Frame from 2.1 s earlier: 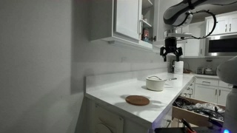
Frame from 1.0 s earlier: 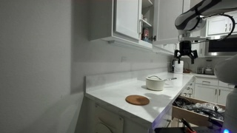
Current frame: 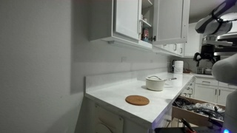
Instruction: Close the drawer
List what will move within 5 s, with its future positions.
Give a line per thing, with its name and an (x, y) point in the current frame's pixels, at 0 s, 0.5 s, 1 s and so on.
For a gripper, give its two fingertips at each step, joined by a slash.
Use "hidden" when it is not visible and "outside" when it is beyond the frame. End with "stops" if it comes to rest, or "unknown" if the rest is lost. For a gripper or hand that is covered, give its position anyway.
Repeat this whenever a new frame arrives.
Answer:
gripper: (211, 69)/(198, 67) (220, 73)/(205, 70) (226, 77)/(211, 73) outside/(224, 77) outside outside outside outside outside outside outside

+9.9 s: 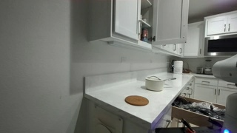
wooden drawer with white front: (198, 111) (188, 109) (177, 107) (173, 106) stops
gripper: (236, 119)/(236, 119) (215, 113)/(214, 112) (199, 109)/(198, 108) (193, 107)/(193, 107) (191, 105)/(191, 105) (191, 103)/(191, 103) (198, 111)/(198, 111) (205, 115)/(205, 115) (195, 113)/(194, 113) (187, 104)/(187, 104) (190, 106)/(190, 106)

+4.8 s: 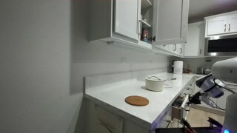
wooden drawer with white front: (171, 106) (172, 106) (172, 106) (172, 106) (171, 106) (170, 106) (169, 105) (168, 105) (166, 104) stops
gripper: (188, 104)/(188, 104) (196, 108)/(196, 108) (199, 114)/(199, 114) (193, 111)/(193, 111) (191, 112)/(190, 112) (189, 111)/(189, 111) (188, 110)/(188, 110) (187, 110)/(187, 110) (185, 109)/(185, 109) (179, 105)/(179, 104) (186, 103)/(182, 102)

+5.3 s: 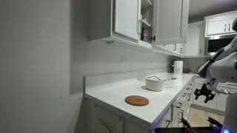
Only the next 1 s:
gripper: (204, 103)/(196, 100) (227, 100)/(215, 97) (227, 99)/(215, 97)

